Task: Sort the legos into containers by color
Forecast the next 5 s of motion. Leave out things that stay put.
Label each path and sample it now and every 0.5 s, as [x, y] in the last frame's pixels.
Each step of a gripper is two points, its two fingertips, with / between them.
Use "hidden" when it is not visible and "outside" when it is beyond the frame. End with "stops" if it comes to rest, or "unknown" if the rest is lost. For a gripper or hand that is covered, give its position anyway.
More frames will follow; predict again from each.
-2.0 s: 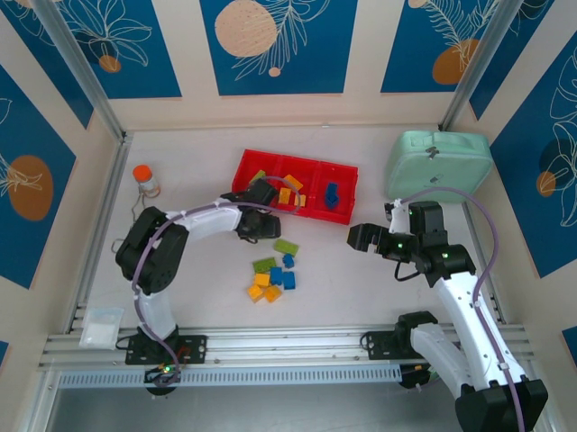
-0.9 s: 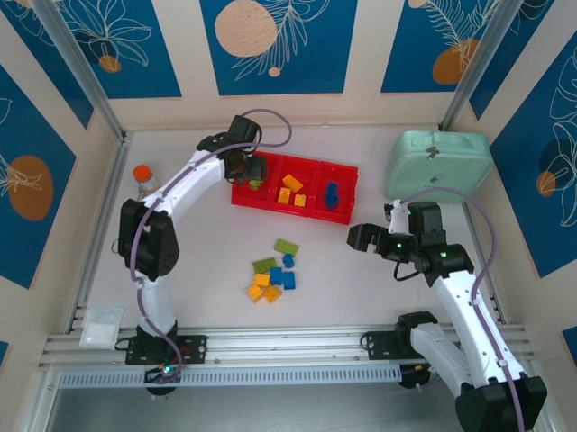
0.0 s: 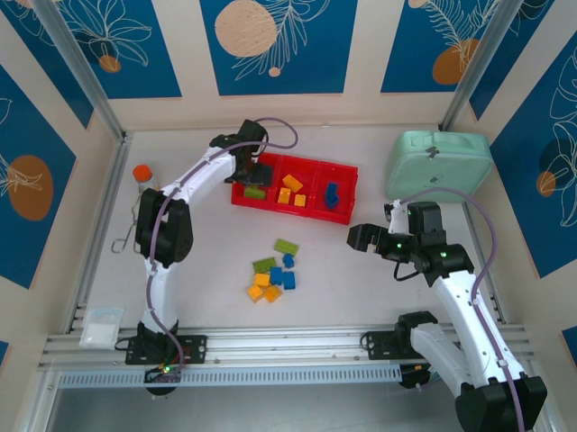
green lego brick: [286, 247] [286, 247] [286, 247] [286, 247] [286, 247] [285, 247] [284, 247] [269, 222] [254, 197] [254, 185] [258, 181]
robot's left gripper: [238, 179]/[263, 182] [228, 183]/[259, 185] [229, 224]/[261, 228] [256, 233]/[285, 241] [268, 230]/[296, 241] [271, 237]/[297, 249] [276, 241]/[295, 251] [272, 241]/[288, 248] [245, 196]/[264, 199] [239, 163]/[257, 165] [242, 164]/[263, 166]
robot's right gripper: [350, 236]/[375, 243] [350, 237]/[375, 244] [349, 239]/[375, 246] [349, 238]/[375, 245] [355, 235]/[382, 242] [356, 234]/[384, 242] [358, 233]/[385, 242] stops

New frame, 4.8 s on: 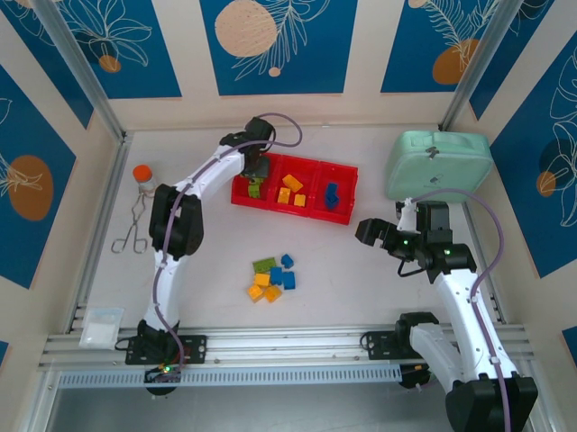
green lego brick: [264, 266] [264, 266] [264, 266] [264, 266] [264, 266] [264, 266] hidden hidden hidden [261, 170] hidden
robot's left gripper: [242, 169]/[260, 170] [235, 169]/[264, 172] [227, 206]/[259, 211] [243, 248]/[274, 255] [249, 260]/[278, 265] [254, 263]/[277, 266] [258, 260]/[277, 262] [246, 231]/[265, 233] [232, 173]/[251, 173] [250, 167]/[267, 168] [250, 159]/[279, 162]

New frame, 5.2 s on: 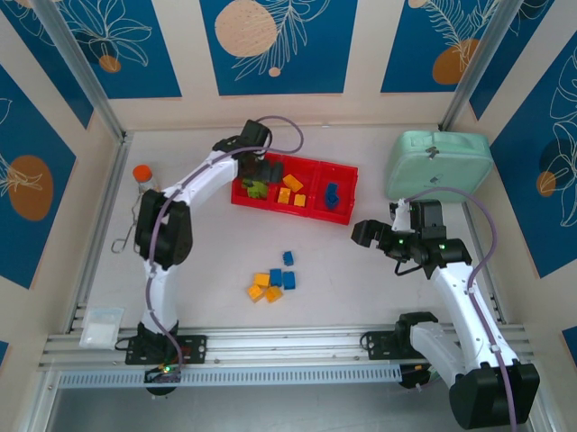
red three-compartment tray: [295, 186] [295, 186] [295, 186] [295, 186] [295, 186] [295, 186] [295, 186] [295, 186] [286, 185] [279, 184] [279, 184]
small blue lego brick: [288, 258] [288, 258] [288, 258] hidden hidden hidden hidden hidden hidden [324, 193] [324, 193]
robot's left gripper: [246, 171]/[275, 175] [257, 212]/[287, 221] [267, 244]/[294, 252] [273, 255]/[293, 260] [278, 259]/[293, 263] [281, 259]/[290, 262] [294, 234]/[301, 236] [326, 176]/[336, 179] [320, 190]/[335, 193] [283, 162]/[314, 165] [240, 244]/[271, 251]

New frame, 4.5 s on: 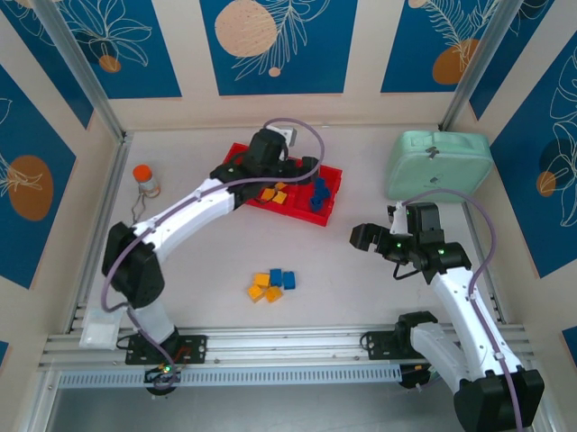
yellow lego brick: [255, 293] hidden hidden hidden hidden [255, 293] hidden hidden hidden [283, 176] hidden
robot's left gripper: [282, 162]/[313, 166] [239, 246]/[271, 252] [235, 282]/[265, 294] [239, 287]/[260, 303] [246, 284]/[262, 295] [253, 293]/[261, 298] [247, 290]/[256, 294] [242, 190]/[253, 192] [273, 172]/[282, 174] [276, 159]/[292, 161] [243, 173]/[273, 177]

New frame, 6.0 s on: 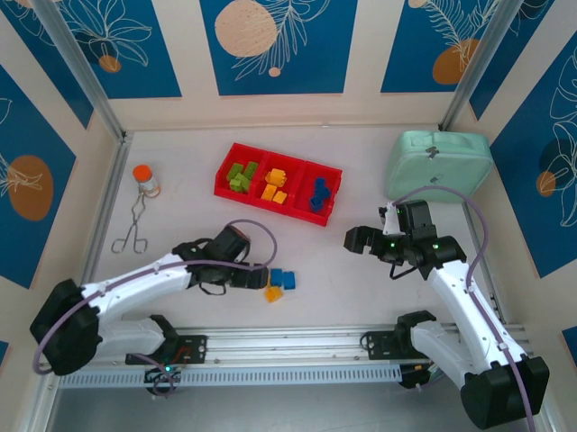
yellow lego brick: [261, 280] [260, 278] [259, 277] [259, 275] hidden hidden hidden hidden hidden [270, 182] [270, 182]
robot's left gripper: [232, 276]/[262, 279] [236, 276]/[265, 281] [226, 267]/[257, 274] [221, 269]/[253, 273] [236, 276]/[264, 280] [239, 277]/[255, 279] [244, 260]/[257, 263] [255, 188]/[267, 191] [265, 180]/[283, 184] [245, 190]/[275, 197] [246, 260]/[274, 270]

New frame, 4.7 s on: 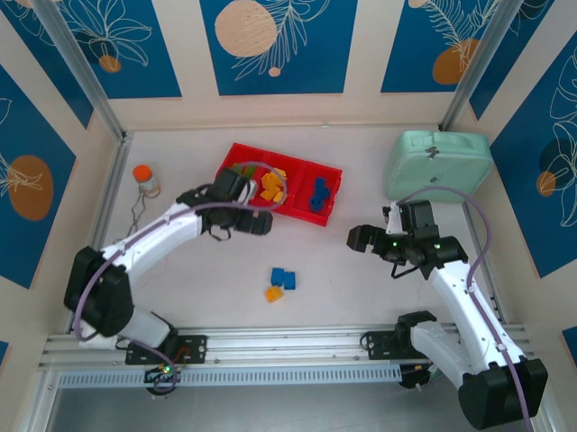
blue lego brick: [278, 276] [278, 276] hidden hidden hidden hidden [271, 264] [272, 254] [289, 228] [306, 201] [316, 185]
robot's left gripper: [236, 218]/[266, 224] [249, 265]/[275, 275] [256, 270]/[281, 280] [249, 259]/[274, 269] [255, 259]/[279, 270] [268, 259]/[283, 269] [269, 261]/[278, 266] [270, 246]/[277, 250] [289, 189]/[297, 191] [307, 185]/[315, 185] [299, 172]/[322, 176]

